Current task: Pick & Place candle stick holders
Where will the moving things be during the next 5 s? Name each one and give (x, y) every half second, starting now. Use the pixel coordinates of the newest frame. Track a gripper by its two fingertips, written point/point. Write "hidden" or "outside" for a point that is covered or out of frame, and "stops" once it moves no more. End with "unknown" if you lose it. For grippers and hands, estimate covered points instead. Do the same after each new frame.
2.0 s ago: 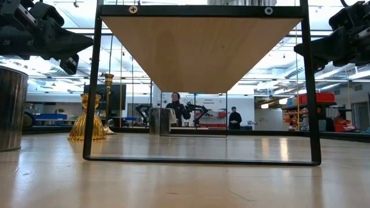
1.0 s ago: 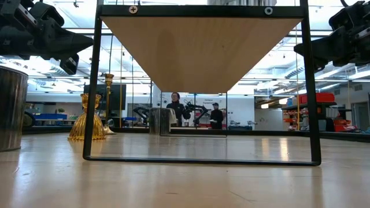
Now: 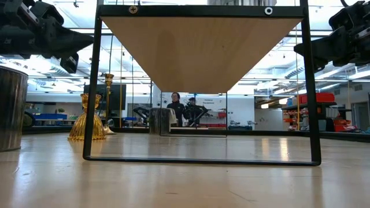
robot's left gripper: (99, 40)/(99, 39) (98, 16)/(98, 15) (98, 3)/(98, 3) outside outside outside outside outside outside outside (132, 4)/(132, 4)

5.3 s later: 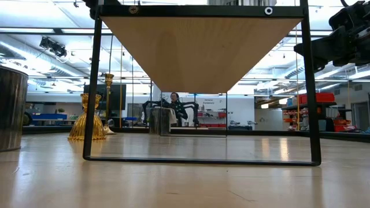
robot's left gripper: (135, 15)/(135, 15) (133, 25)/(134, 25) (133, 34)/(135, 33) (131, 43)/(137, 40) (119, 55)/(130, 52) (114, 68)/(126, 66) (114, 75)/(126, 75) (114, 77)/(126, 77) (117, 77)/(125, 77) stops

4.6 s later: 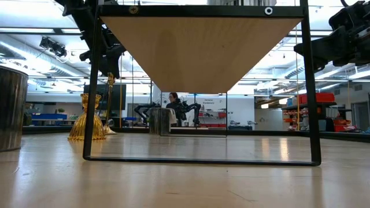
tall slim gold candlestick holder: (109, 103) (109, 103) (109, 103) (112, 96) (115, 88) (115, 81) (117, 75) (119, 69) (118, 65) (117, 62) (116, 52)
robot's left gripper: (117, 77)/(124, 77) (117, 77)/(124, 77) (117, 77)/(124, 77) (117, 77)/(124, 76) (122, 66)/(129, 65) (122, 57)/(128, 55) (125, 49)/(132, 46) (126, 45)/(132, 42) (126, 43)/(132, 39) (124, 40)/(130, 36) (125, 31)/(130, 27)

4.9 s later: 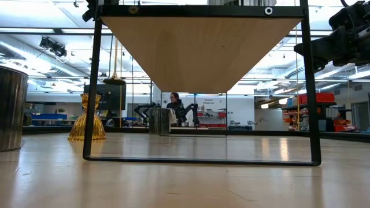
tall slim gold candlestick holder: (116, 53) (116, 49) (116, 48) (116, 48) (117, 48) (117, 48) (118, 47) (118, 47) (118, 46) (119, 45) (121, 40)
robot's left gripper: (125, 32)/(130, 29) (124, 28)/(130, 24) (125, 28)/(130, 24) (125, 28)/(130, 24) (125, 28)/(130, 24) (126, 28)/(131, 23) (126, 27)/(131, 23) (127, 27)/(132, 22) (127, 27)/(132, 22) (128, 26)/(132, 22) (129, 25)/(133, 20)

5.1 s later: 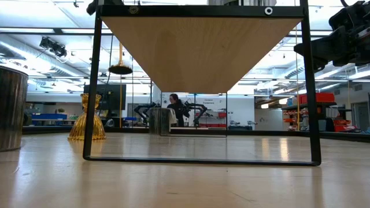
tall slim gold candlestick holder: (121, 39) (131, 27) hidden (164, 9) (172, 10) (179, 14) (182, 18) (185, 22) (188, 26) stops
robot's left gripper: (129, 21)/(133, 16) (136, 5)/outside (149, 0)/outside outside outside outside outside outside outside outside outside

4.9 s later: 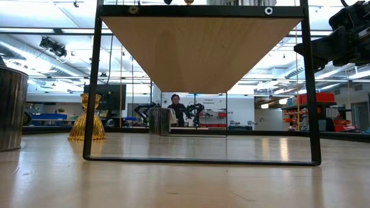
robot's left gripper: outside (192, 7)/outside (179, 17)/(177, 5) (170, 25)/(169, 17) (164, 41)/(163, 37) (165, 50)/(165, 47) (171, 51)/(171, 50) (173, 56)/(173, 56) (170, 57)/(170, 57) (158, 52)/(157, 52) (167, 46)/(167, 46)

